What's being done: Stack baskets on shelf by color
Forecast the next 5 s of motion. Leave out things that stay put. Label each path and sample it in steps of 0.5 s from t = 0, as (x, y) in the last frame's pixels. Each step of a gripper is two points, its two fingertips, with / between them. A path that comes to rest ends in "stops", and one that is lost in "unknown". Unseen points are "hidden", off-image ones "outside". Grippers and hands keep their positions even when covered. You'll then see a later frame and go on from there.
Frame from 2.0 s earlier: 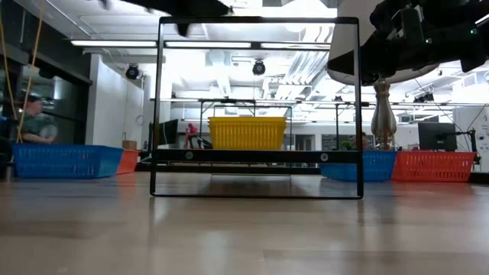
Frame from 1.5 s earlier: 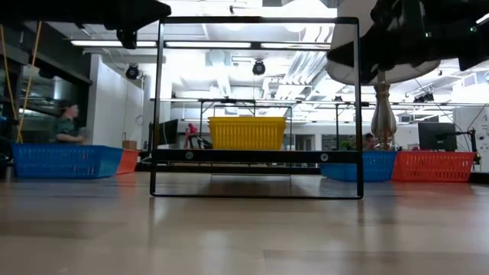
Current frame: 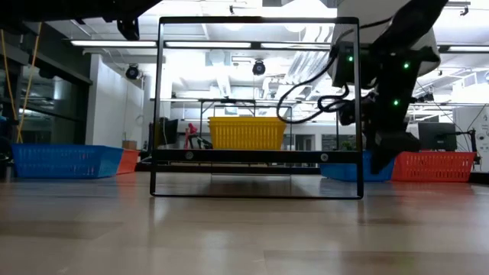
blue plastic basket: (358, 166) (345, 115) (286, 55) (256, 69) (246, 105) (237, 120) (232, 130) (225, 130) stops
robot's left gripper: outside outside outside outside (168, 0)/(168, 0) (169, 5)/(169, 5) (169, 5)/(169, 5) (169, 11)/(169, 11) (154, 73)/(154, 73) (153, 137)/(153, 137) (172, 147)/(172, 147)
robot's right gripper: (373, 173)/(368, 165) (354, 129)/(354, 129) (304, 32)/(304, 32) (298, 71)/(298, 71) (294, 104)/(294, 104) (280, 110)/(280, 110) (278, 108)/(270, 108) (294, 92)/(288, 92) (338, 88)/(338, 88) (325, 88)/(325, 88) (320, 86)/(320, 86)

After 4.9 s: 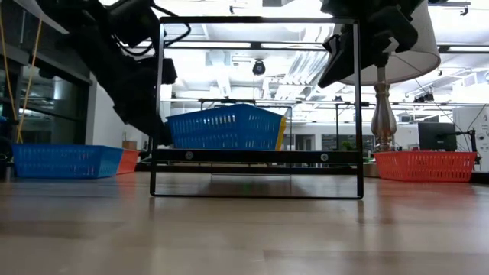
blue plastic basket: (225, 130) (232, 130) (234, 130) (237, 130) stops
blue plastic basket: (66, 161) (66, 161) (66, 161) (66, 161) (66, 161) (66, 161) (66, 161) (66, 161) (66, 161) (100, 141) (143, 111)
robot's left gripper: (169, 145)/(169, 145) (182, 143)/(182, 143) (184, 138)/(184, 138) (191, 131)/(191, 131) (191, 132)/(191, 132) (180, 134)/(180, 134) (151, 111)/(151, 111) (131, 130)/(138, 130) (116, 150)/(127, 151) (121, 154)/(127, 154) (166, 85)/(166, 85)
robot's right gripper: (320, 86)/(320, 86) (325, 95)/(325, 95) (324, 119)/(324, 119) (310, 133)/(310, 133) (287, 126)/(287, 126) (290, 128)/(290, 128) (304, 112)/(304, 112) stops

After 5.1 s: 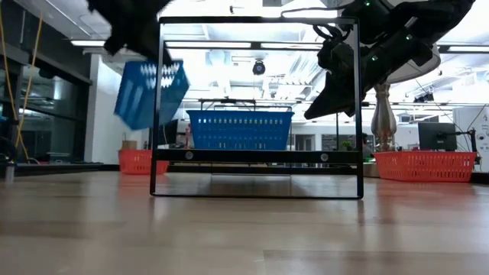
blue plastic basket: (151, 93) (192, 45) (228, 21) (239, 47) (239, 78) (241, 97) (243, 113) (243, 119) (244, 124) stops
robot's left gripper: (171, 67)/(172, 67) outside outside (207, 50)/(207, 50) (195, 82)/(195, 82) (196, 88)/(196, 88) (200, 93)/(193, 96) (209, 72)/(194, 81) (173, 44)/(166, 38) (54, 77)/(24, 62) outside
robot's right gripper: (305, 116)/(305, 116) (307, 120)/(307, 120) (313, 126)/(313, 126) (313, 126)/(313, 126) (310, 122)/(310, 122) (308, 121)/(308, 121) (309, 121)/(309, 121) (309, 122)/(309, 122) (311, 123)/(311, 123) stops

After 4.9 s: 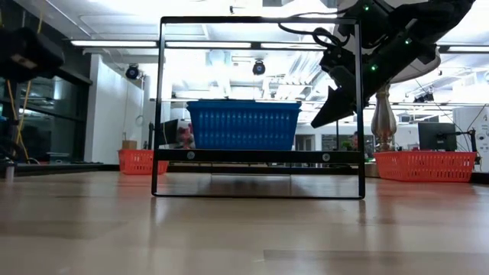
blue plastic basket: hidden hidden (2, 115) hidden (177, 9) (209, 48) (232, 50) (231, 59) (236, 85) (239, 93) (240, 100)
robot's left gripper: outside outside outside outside (153, 22)/(153, 22) (181, 71)/(181, 71) (202, 78)/(202, 78) (195, 82)/(196, 81) (196, 91)/(201, 86) (192, 59)/(200, 49) (186, 30)/(187, 30)
robot's right gripper: (312, 125)/(312, 125) (314, 127)/(314, 127) (313, 126)/(313, 126) (314, 127)/(314, 127) (314, 127)/(314, 127) (313, 127)/(313, 127) (313, 126)/(313, 126) (313, 126)/(313, 126) (313, 126)/(313, 126) (313, 126)/(313, 126) (279, 55)/(279, 55)

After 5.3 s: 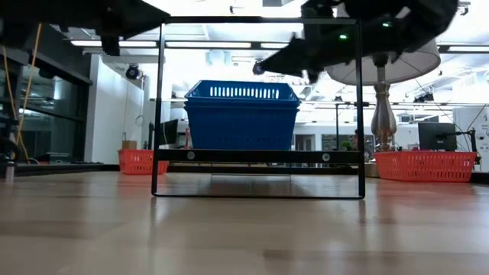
blue plastic basket: (241, 104) (242, 108) (243, 113) (244, 118) (244, 118) (244, 118) (244, 118) (244, 118) (241, 119) (238, 121) (237, 121)
robot's left gripper: (173, 20)/(173, 20) (158, 17)/(158, 17) (158, 16)/(158, 16) (158, 18)/(158, 17) (158, 17)/(158, 17) (159, 19)/(159, 19) (159, 20)/(159, 19) (159, 20)/(159, 20) (158, 25)/(158, 25) (156, 70)/(156, 70) (166, 123)/(166, 123)
robot's right gripper: (262, 66)/(262, 66) (230, 85)/(230, 85) (231, 89)/(231, 89) (238, 69)/(238, 69) (271, 39)/(271, 39) (273, 52)/(273, 52) (273, 79)/(273, 79) (284, 98)/(284, 98) (262, 116)/(262, 116) (257, 124)/(258, 124) (296, 90)/(296, 90)

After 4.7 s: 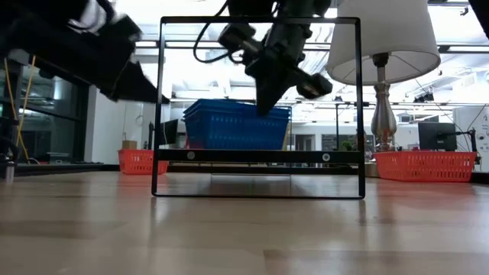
blue plastic basket: (237, 132) (238, 132) (244, 132) stops
blue plastic basket: (237, 127) (238, 127) (244, 127) stops
blue plastic basket: (237, 121) (238, 121) (244, 122) stops
red plastic basket: (425, 167) (425, 167) (425, 167) (425, 167) (425, 167) (425, 167) (422, 162) (417, 155) (413, 147) (371, 116) (319, 79)
robot's left gripper: (170, 101)/(170, 101) (174, 129)/(174, 129) (199, 141)/(199, 141) (192, 138)/(192, 138) (172, 104)/(172, 104) (169, 94)/(169, 94) (169, 94)/(169, 94) (169, 94)/(169, 94) (169, 94)/(169, 94) (170, 56)/(170, 56) outside
robot's right gripper: (261, 116)/(261, 116) (312, 74)/(312, 74) (313, 62)/(313, 62) (324, 66)/(325, 66) (395, 119)/(395, 119) (378, 141)/(379, 141) (375, 145)/(383, 145) (377, 162)/(393, 160) (386, 154)/(386, 154) (334, 11)/(334, 11) (325, 17)/(325, 17)

